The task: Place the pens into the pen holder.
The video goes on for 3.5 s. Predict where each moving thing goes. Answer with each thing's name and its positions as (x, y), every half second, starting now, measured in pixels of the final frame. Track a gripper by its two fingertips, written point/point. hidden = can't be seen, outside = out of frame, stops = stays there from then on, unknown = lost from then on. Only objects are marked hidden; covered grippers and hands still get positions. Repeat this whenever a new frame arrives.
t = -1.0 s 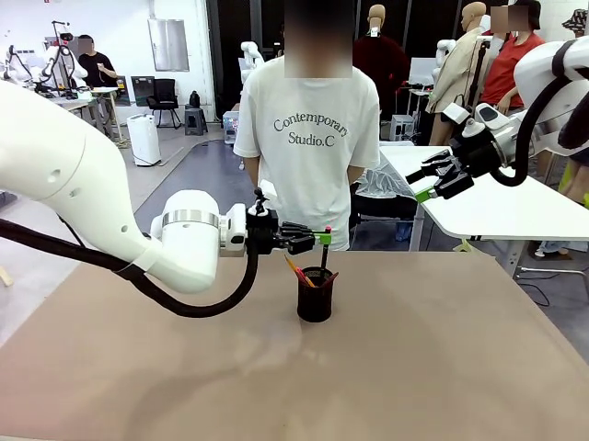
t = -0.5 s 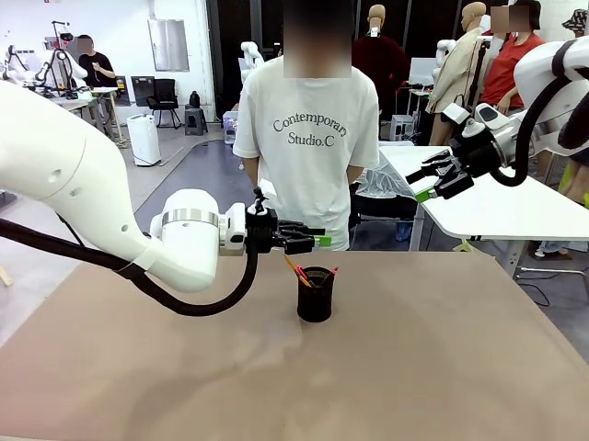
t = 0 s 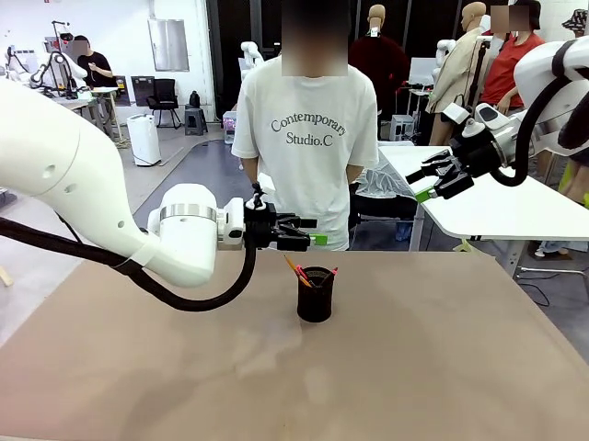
robot's left gripper: (327, 240)/(318, 223) (324, 245)/(316, 226) (325, 246)/(317, 226) (322, 244)/(314, 225) (285, 237)/(281, 216) (246, 230)/(245, 207) (219, 229)/(217, 209) (214, 213)/(213, 194)

